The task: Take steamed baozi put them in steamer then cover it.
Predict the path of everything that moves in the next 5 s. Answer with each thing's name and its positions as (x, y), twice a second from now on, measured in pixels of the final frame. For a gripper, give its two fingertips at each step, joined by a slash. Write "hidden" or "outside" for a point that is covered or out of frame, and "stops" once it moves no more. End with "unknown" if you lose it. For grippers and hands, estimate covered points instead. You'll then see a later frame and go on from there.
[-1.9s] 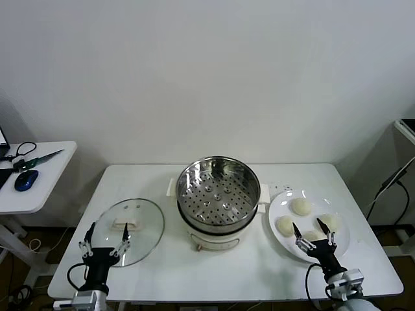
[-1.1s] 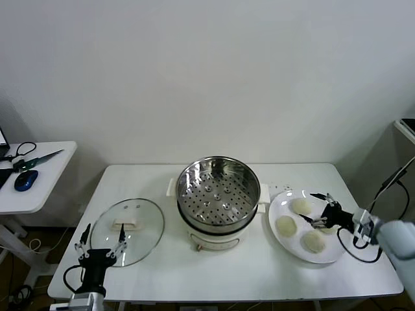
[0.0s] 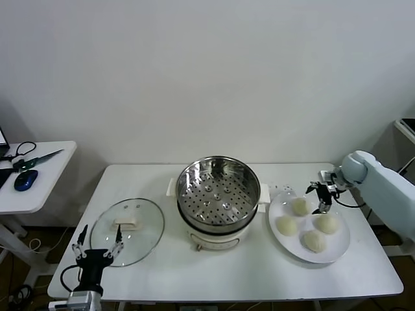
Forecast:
white baozi: (301, 206) (301, 206) (300, 206) (299, 198) (276, 152) (231, 149) (217, 172) (215, 178) stops
robot's left gripper: (87, 224)/(119, 224) (87, 224)/(119, 224) (88, 225)/(119, 225) (87, 226)/(119, 226) (89, 229)/(121, 229) (89, 230)/(121, 230) (89, 233)/(121, 233) stops
robot's right gripper: (306, 196)/(311, 216) (301, 199)/(307, 218) (301, 200)/(306, 218) (293, 183)/(301, 200) (258, 140)/(273, 154) (217, 154)/(238, 159) (208, 175)/(229, 174) (206, 180)/(229, 179) (212, 170)/(235, 172) (258, 158)/(274, 177) (292, 190)/(301, 212)

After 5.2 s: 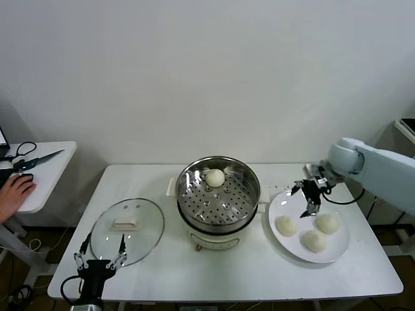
white baozi: (287, 225) (287, 225) (286, 225) (287, 221) (286, 199) (260, 167) (216, 171) (203, 186) (196, 196) stops
robot's right gripper: (294, 202)/(302, 224) (288, 215)/(295, 237) (285, 217)/(291, 239) (287, 216)/(292, 234) (286, 183)/(290, 202) (249, 155)/(253, 174) (210, 167)/(215, 186) (195, 185)/(200, 203) (195, 185)/(201, 206) (225, 170)/(233, 192) (279, 185)/(287, 208)

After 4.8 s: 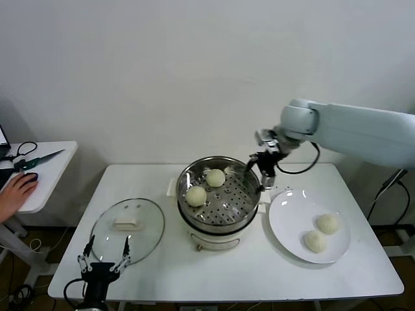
white baozi: (314, 241) (314, 241) (314, 241) (313, 236) (311, 232) (309, 227) (276, 183) (240, 180) (217, 206) (215, 217) (214, 218)
robot's right gripper: (257, 175)/(265, 198) (304, 207)/(314, 231) (316, 227)/(327, 250) (312, 232)/(323, 255) (310, 232)/(320, 252) (300, 217)/(313, 235) (268, 169)/(288, 180) (223, 182)/(246, 183) (205, 213)/(228, 211) (203, 222)/(228, 220) (207, 209)/(233, 209)

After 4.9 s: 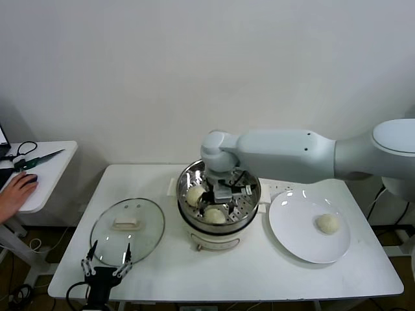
white baozi: (327, 224) (327, 224) (327, 224) (327, 224) (327, 224) (327, 224) (328, 223) (305, 190) (273, 164) (240, 167) (238, 189)
robot's left gripper: (97, 240)/(129, 242) (97, 238)/(129, 241) (97, 238)/(129, 241) (95, 238)/(127, 241) (95, 240)/(127, 242) (95, 241)/(127, 244) (96, 242)/(128, 244) (101, 241)/(133, 244) (109, 238)/(140, 241) stops
robot's right gripper: (205, 214)/(231, 214) (229, 178)/(254, 187) (290, 164)/(305, 185) (325, 195)/(336, 218) (332, 211)/(340, 233) (326, 215)/(334, 237) (327, 217)/(333, 236) (311, 188)/(314, 207) (269, 147)/(272, 166) (237, 160)/(241, 179) (238, 182)/(243, 201)

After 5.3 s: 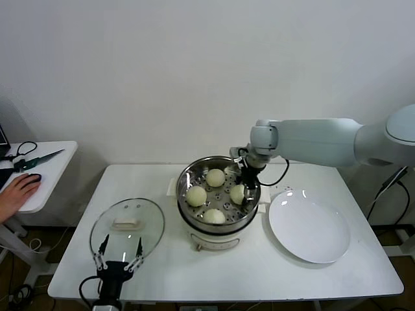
glass lid with white handle: (127, 232) (127, 232) (127, 232) (127, 232) (127, 232) (127, 232) (127, 232) (127, 232) (127, 232) (127, 232) (117, 230)
robot's left gripper: (109, 234)/(140, 237) (110, 232)/(141, 235) (109, 231)/(140, 234) (105, 224)/(137, 227) (103, 219)/(135, 224) (106, 218)/(129, 232) (119, 217)/(126, 234) (125, 209)/(127, 225) (124, 201)/(126, 216) (126, 204)/(128, 212) (121, 206)/(122, 208)
robot's right gripper: (239, 185)/(244, 205) (237, 179)/(242, 201) (230, 159)/(233, 182) (237, 141)/(229, 163) (256, 138)/(240, 156) (290, 156)/(270, 167) (311, 175)/(289, 184) (318, 183)/(295, 191) (320, 188)/(298, 196) stops

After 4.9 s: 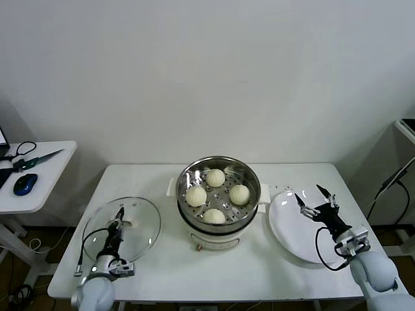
glass lid with white handle: (122, 231) (98, 225) (106, 207) (147, 189) (189, 184) (214, 186) (218, 190) stops
robot's left gripper: (124, 207)/(124, 209) (99, 200)/(100, 202) (93, 179)/(94, 180) (141, 161)/(142, 162) (184, 153)/(185, 155) (213, 156)/(213, 158) (215, 161)/(216, 163) (217, 162)/(217, 164) (217, 163)/(217, 165) (216, 164)/(216, 166) (216, 161)/(217, 171)

